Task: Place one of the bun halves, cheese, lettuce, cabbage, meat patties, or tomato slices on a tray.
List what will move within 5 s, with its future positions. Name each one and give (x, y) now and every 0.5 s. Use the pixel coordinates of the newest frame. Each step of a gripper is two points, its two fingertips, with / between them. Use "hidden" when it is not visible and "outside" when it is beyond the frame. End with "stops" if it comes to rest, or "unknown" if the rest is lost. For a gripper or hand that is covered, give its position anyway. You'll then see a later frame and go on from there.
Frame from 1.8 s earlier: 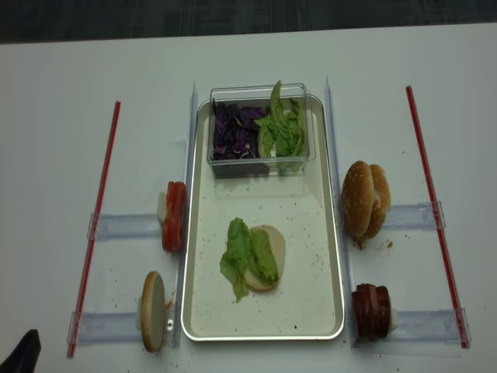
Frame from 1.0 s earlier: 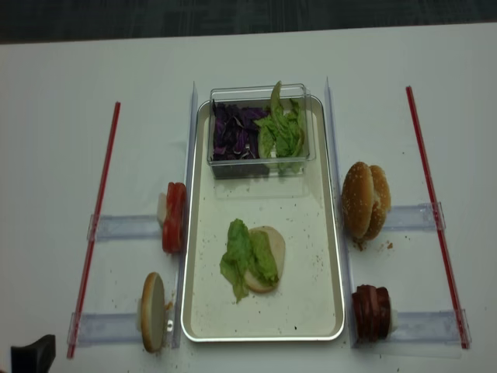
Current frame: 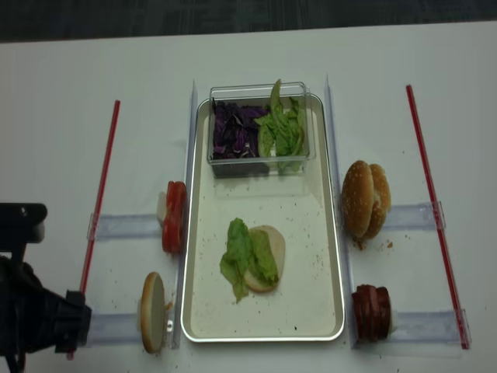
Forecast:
black gripper: (11, 350)/(68, 351) (34, 261)/(91, 260) (66, 194)/(123, 194) (125, 198)/(181, 206) (155, 208)/(210, 219) (160, 214)/(215, 225) (163, 216)/(216, 226) (166, 219)/(215, 229) (175, 218)/(203, 224) (181, 218)/(191, 219) (178, 218)/(185, 218)

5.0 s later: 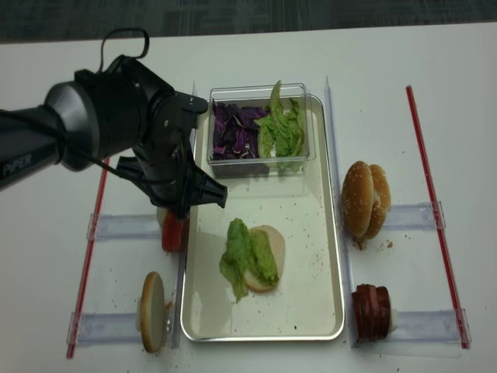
red tomato slice: (179, 217) (179, 217) (179, 217) (179, 211) (179, 198) (217, 211) (255, 223) (272, 227) (270, 242) (269, 248) (268, 253)
black gripper: (178, 218)/(185, 218) (176, 218)/(182, 219) (176, 218)/(182, 219) (173, 216)/(180, 217) (167, 211)/(173, 212) (208, 216)/(213, 218) (249, 221)/(254, 223) (266, 223)/(270, 226) (264, 237)/(269, 239) (263, 242)/(268, 245) (262, 246)/(267, 248)

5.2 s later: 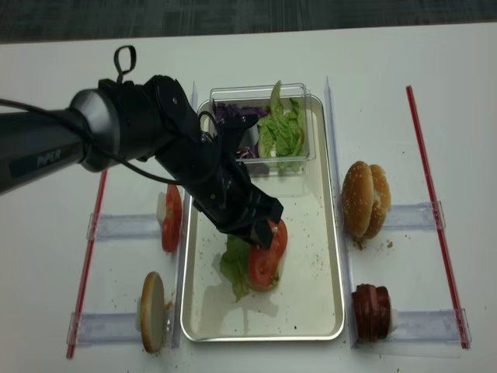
black gripper: (262, 246)/(268, 248) (250, 244)/(273, 248) (245, 244)/(271, 249) (245, 237)/(272, 243) (253, 205)/(276, 209) (235, 207)/(255, 208) (194, 208)/(207, 209) (98, 179)/(139, 184) (41, 175)/(86, 176) (23, 203)/(70, 202) (7, 279)/(52, 275)

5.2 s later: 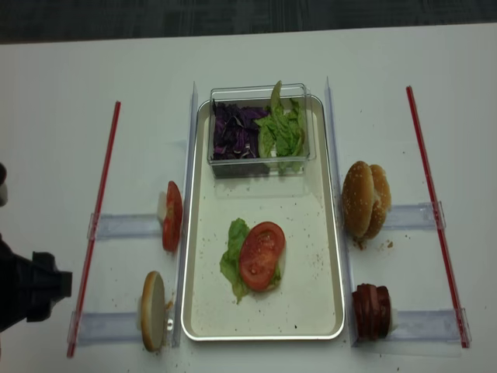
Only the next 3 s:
black gripper: (0, 323)/(43, 319) (0, 335)/(41, 332) (11, 325)/(42, 322) (22, 327)/(28, 327) stops

